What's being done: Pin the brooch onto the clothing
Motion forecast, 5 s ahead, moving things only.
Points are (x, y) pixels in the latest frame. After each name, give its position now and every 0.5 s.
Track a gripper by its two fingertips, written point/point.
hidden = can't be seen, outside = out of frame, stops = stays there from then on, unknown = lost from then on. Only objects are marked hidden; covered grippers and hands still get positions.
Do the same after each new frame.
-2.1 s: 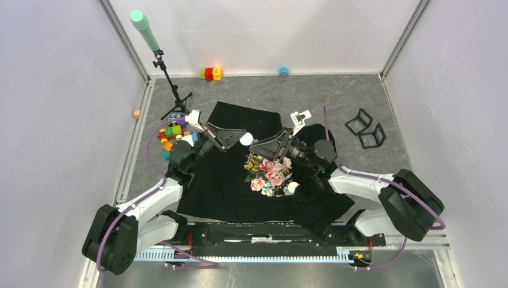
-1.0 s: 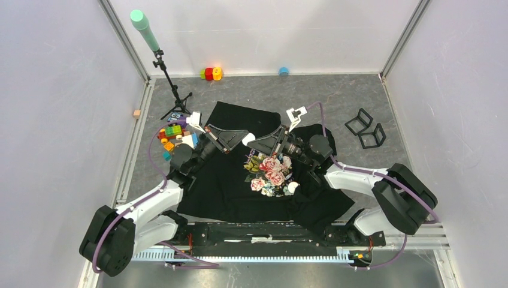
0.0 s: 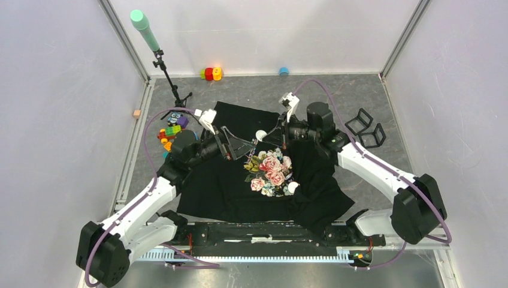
round brooch, white back and blue face: (261, 135) (266, 170) (267, 178) (267, 177) (267, 166) (268, 158) stops
robot's left gripper: (245, 143)/(255, 145) (254, 170)/(263, 176) (261, 179)/(265, 182) (264, 182)/(265, 182) (265, 171)/(265, 171) (266, 161)/(266, 161) stops
robot's right gripper: (264, 138)/(264, 138) (270, 174)/(270, 174) (269, 179)/(269, 179) (270, 181)/(270, 181) (273, 170)/(276, 162) (275, 166)/(277, 158) (275, 157)/(275, 153) (271, 159)/(271, 155) (271, 154)/(274, 150) (270, 154)/(270, 154) (270, 154)/(270, 154)

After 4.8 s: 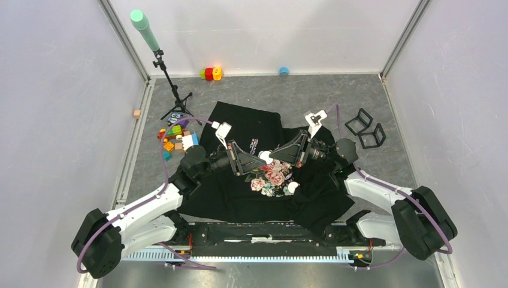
round brooch, white back and blue face: (266, 158) (266, 159) (267, 160) (266, 160) (264, 160) (263, 164) (264, 165) (272, 176) (280, 188) (277, 191) (277, 193)
robot's left gripper: (265, 160)/(266, 161) (265, 160)/(266, 161) (266, 161)/(266, 161) (266, 161)/(266, 161) (264, 162)/(264, 162) (263, 167)/(263, 167) (264, 166)/(264, 166) (270, 170)/(270, 170) (280, 187)/(280, 187) (275, 195)/(275, 195) (276, 193)/(276, 193)
robot's right gripper: (270, 154)/(270, 154) (269, 156)/(269, 156) (269, 158)/(269, 157) (268, 160)/(268, 159) (265, 160)/(265, 160) (264, 166)/(264, 166) (268, 159)/(272, 153) (289, 167)/(301, 164) (293, 183)/(302, 180) (294, 197)/(302, 195) (293, 199)/(300, 197)

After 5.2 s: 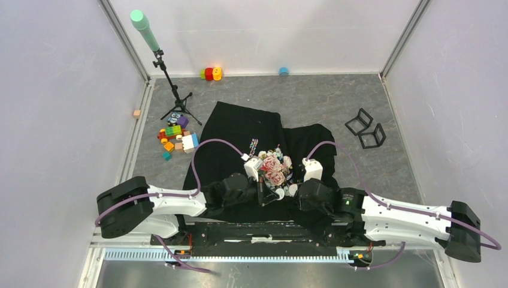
robot's right gripper: (295, 198)/(298, 197) (293, 194)/(293, 194) (292, 193)/(292, 193) (289, 194)/(289, 194) stops

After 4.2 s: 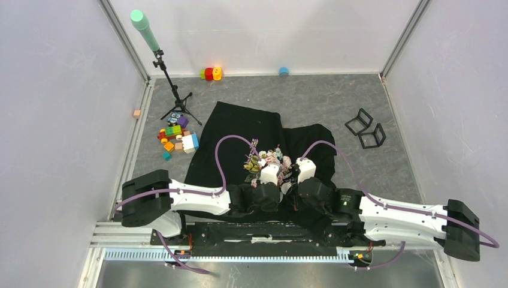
robot's right gripper: (287, 196)/(287, 196) (287, 196)/(287, 196) (287, 197)/(287, 197) (287, 197)/(287, 197) (282, 194)/(295, 189) (284, 193)/(299, 183) (280, 189)/(292, 173) (279, 188)/(286, 170) (280, 201)/(282, 186) (279, 199)/(280, 191) (280, 204)/(281, 192)

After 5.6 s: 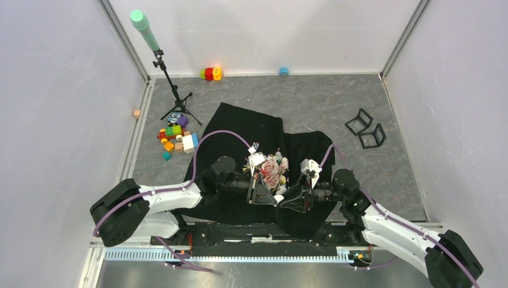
robot's left gripper: (277, 202)/(277, 202) (277, 204)/(277, 204) (276, 206)/(276, 206) (277, 207)/(277, 207) (277, 208)/(277, 208) (278, 210)/(278, 210) (278, 209)/(278, 209) (277, 205)/(277, 205) (277, 201)/(277, 201) (277, 196)/(277, 196) (265, 185)/(278, 191)
robot's right gripper: (280, 204)/(280, 196) (279, 203)/(279, 201) (278, 205)/(278, 203) (278, 206)/(278, 204) (279, 207)/(279, 205) (279, 208)/(279, 207) (278, 207)/(278, 206) (278, 203)/(278, 202) (279, 198)/(279, 197) (280, 194)/(281, 193) (280, 185)/(288, 174)

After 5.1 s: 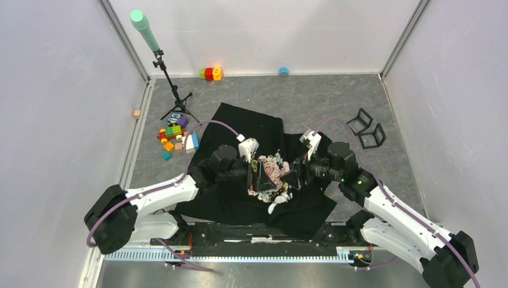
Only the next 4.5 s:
round brooch, white back and blue face: (271, 208) (271, 208) (272, 206) (275, 200) (289, 181) (290, 179) (290, 178) (292, 179) (301, 181) (304, 180)
round brooch, white back and orange face: (280, 199) (280, 199) (281, 196) (283, 189) (291, 169) (291, 168) (291, 167) (293, 168) (302, 170) (305, 168)
black floral T-shirt: (260, 174) (259, 173) (258, 172) (259, 169) (265, 161) stops
robot's left gripper: (262, 179)/(276, 185) (234, 140)/(251, 136) (226, 141)/(243, 134) (213, 137)/(226, 126) (202, 139)/(215, 126) (200, 141)/(215, 129) (204, 133)/(221, 123) (210, 150)/(225, 139) (208, 156)/(221, 143) (203, 157)/(216, 143)
robot's right gripper: (280, 177)/(290, 165) (306, 141)/(324, 139) (317, 146)/(326, 146) (320, 129)/(320, 129) (325, 107)/(325, 107) (317, 101)/(329, 101) (327, 141)/(340, 143) (335, 165)/(344, 167) (349, 167)/(349, 167) (354, 164)/(363, 168)

